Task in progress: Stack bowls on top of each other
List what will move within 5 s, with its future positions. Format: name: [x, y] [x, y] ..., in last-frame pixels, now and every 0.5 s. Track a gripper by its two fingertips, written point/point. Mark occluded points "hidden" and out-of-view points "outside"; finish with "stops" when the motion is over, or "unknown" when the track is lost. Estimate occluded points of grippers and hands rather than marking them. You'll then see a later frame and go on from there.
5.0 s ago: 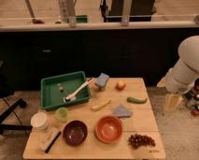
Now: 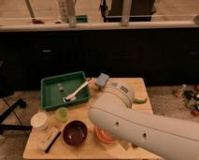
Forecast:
robot's right gripper: [127, 147]/[104, 124] [123, 147]/[100, 124] [126, 137]/[101, 118] [126, 132]/[99, 120] [132, 132]/[106, 122] [132, 131]/[105, 123] [124, 133]/[98, 126] [121, 136]/[94, 129] [118, 137]/[91, 132] [116, 139]/[89, 134] [111, 139]/[84, 135]

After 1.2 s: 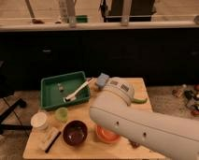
robot's right gripper: [126, 133]/[100, 116] [129, 132]/[102, 122] [132, 131]/[105, 123] [130, 132]/[104, 124] [124, 135]/[98, 128] [120, 136]/[93, 130] [115, 138]/[88, 132] [112, 138]/[85, 134] [111, 139]/[84, 136] [107, 139]/[81, 137] [106, 137]/[80, 136]

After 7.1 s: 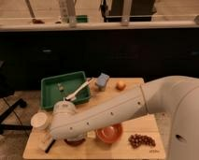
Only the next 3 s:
robot's right gripper: [94, 137]/[69, 140] [90, 138]/[66, 142] [88, 138]/[64, 143] [87, 134]/[63, 138] [84, 132]/[61, 127] [77, 133]/[58, 122] [77, 131]/[61, 116]

